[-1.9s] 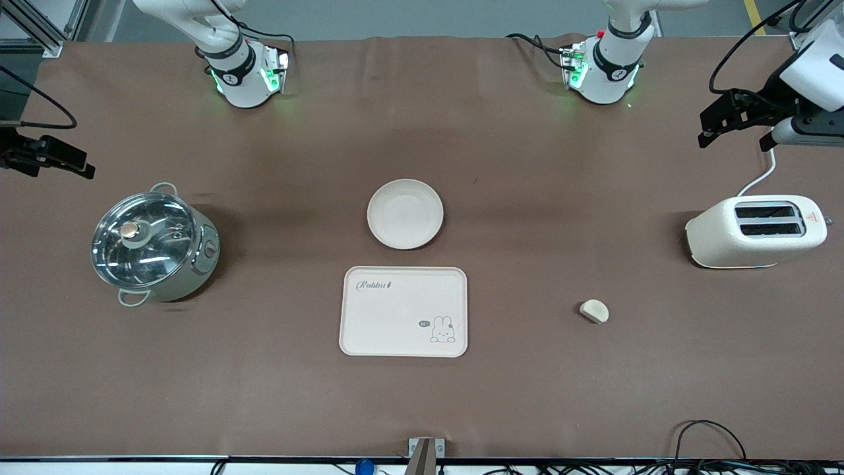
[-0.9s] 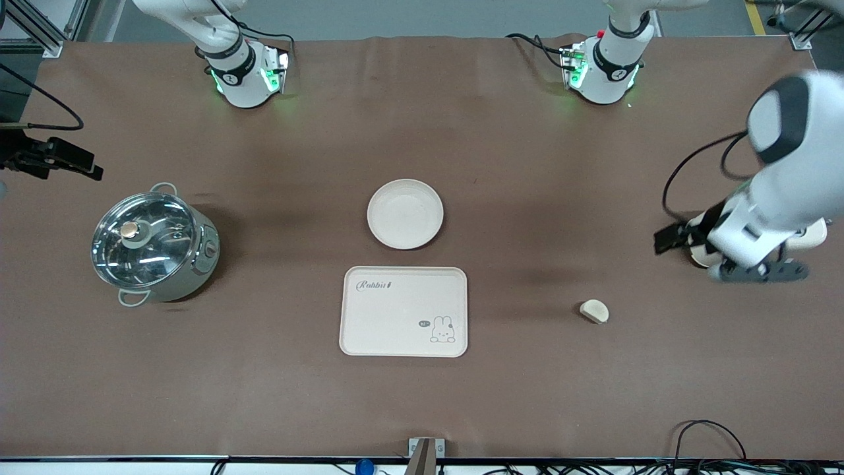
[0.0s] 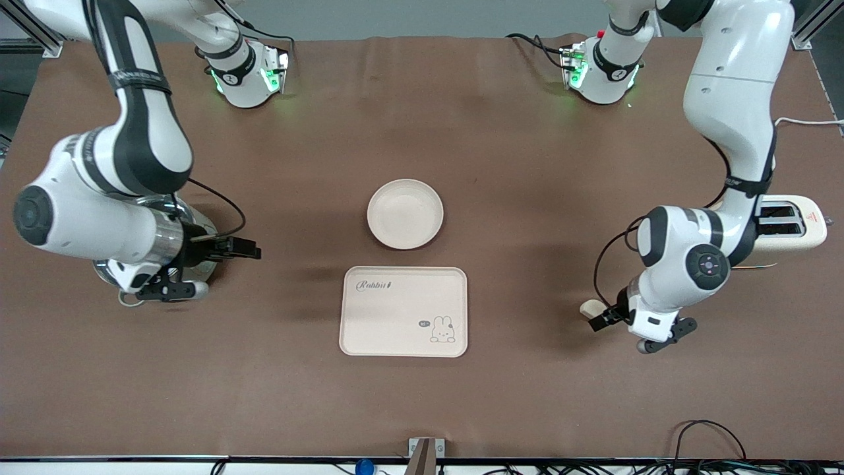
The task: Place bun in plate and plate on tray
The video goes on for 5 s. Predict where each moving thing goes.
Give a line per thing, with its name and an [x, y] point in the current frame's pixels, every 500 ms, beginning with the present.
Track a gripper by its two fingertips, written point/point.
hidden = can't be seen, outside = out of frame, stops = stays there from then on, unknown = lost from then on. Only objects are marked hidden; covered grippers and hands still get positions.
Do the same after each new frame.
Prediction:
small white bun: [595, 310] [595, 310] hidden hidden hidden hidden [405, 202] stops
robot's left gripper: [597, 325]/[626, 308] [587, 318]/[607, 307] [572, 301]/[587, 293] [474, 245]/[490, 236] [406, 209]/[421, 200] [389, 211]/[417, 194] [437, 242]/[471, 222] [570, 231]/[617, 215] [694, 183]/[754, 181] [708, 132]/[769, 133] [705, 134]/[766, 135]
robot's right gripper: [222, 257]/[258, 254] [247, 248]/[280, 247] [256, 239]/[289, 237] [269, 229]/[301, 227] [311, 215]/[343, 215] [337, 203]/[368, 204] [357, 204]/[382, 205] [370, 208]/[374, 208] stops

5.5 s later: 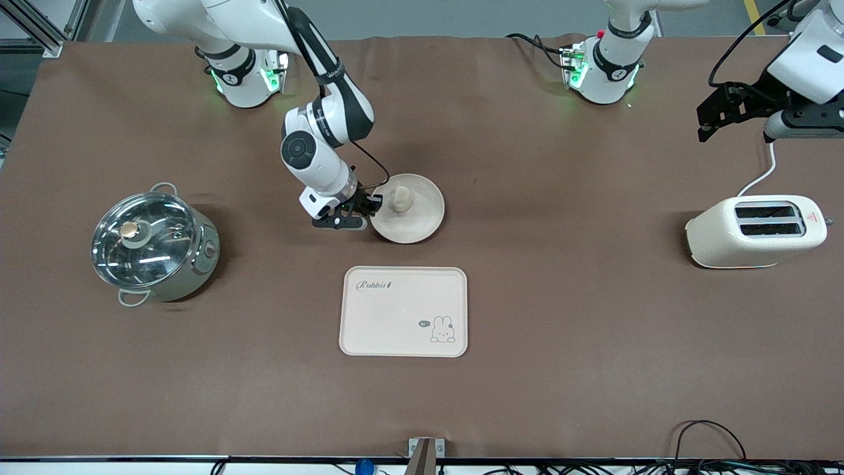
small white bun: [402, 198] [402, 198] [402, 198] [402, 198] [402, 199] [414, 206] [408, 239] [401, 273] [396, 300] stops
round cream plate: [406, 208] [406, 208] [407, 208] [407, 208] [407, 211] [414, 220] [407, 255] [400, 291] [394, 318] stops
robot's left gripper: [703, 137]/[762, 138] [702, 138]/[761, 139] [700, 140]/[759, 141] [699, 142]/[758, 143] [697, 145]/[756, 145] [695, 147]/[753, 148] [691, 152]/[749, 153] [687, 161]/[743, 163] [686, 162]/[743, 164] [689, 160]/[746, 162] [692, 155]/[750, 156]
robot's right gripper: [366, 213]/[373, 213] [364, 214]/[371, 213] [368, 212]/[375, 212] [368, 214]/[375, 214] [369, 216]/[374, 216] [376, 219]/[378, 219] [386, 264]/[388, 264] [357, 310]/[359, 310] [354, 310]/[362, 311] [300, 305]/[333, 306] [161, 265]/[206, 261]

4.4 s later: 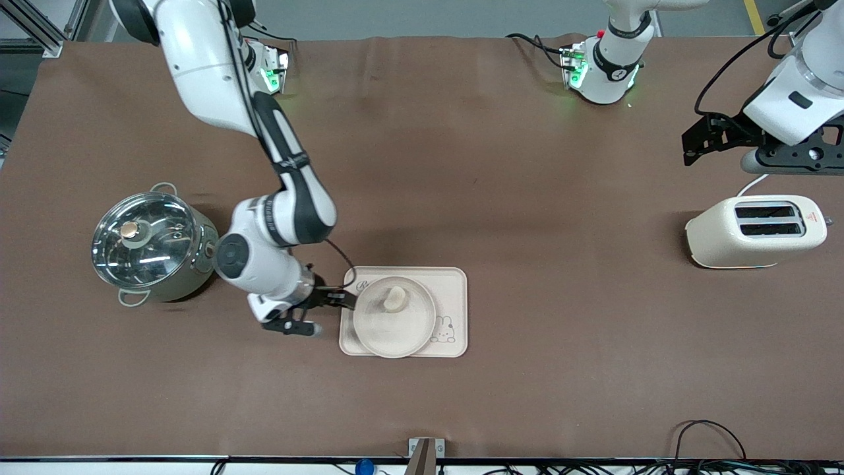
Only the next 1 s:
robot's right gripper: [319, 304]/[349, 307] [178, 276]/[222, 273] [57, 199]/[107, 198]

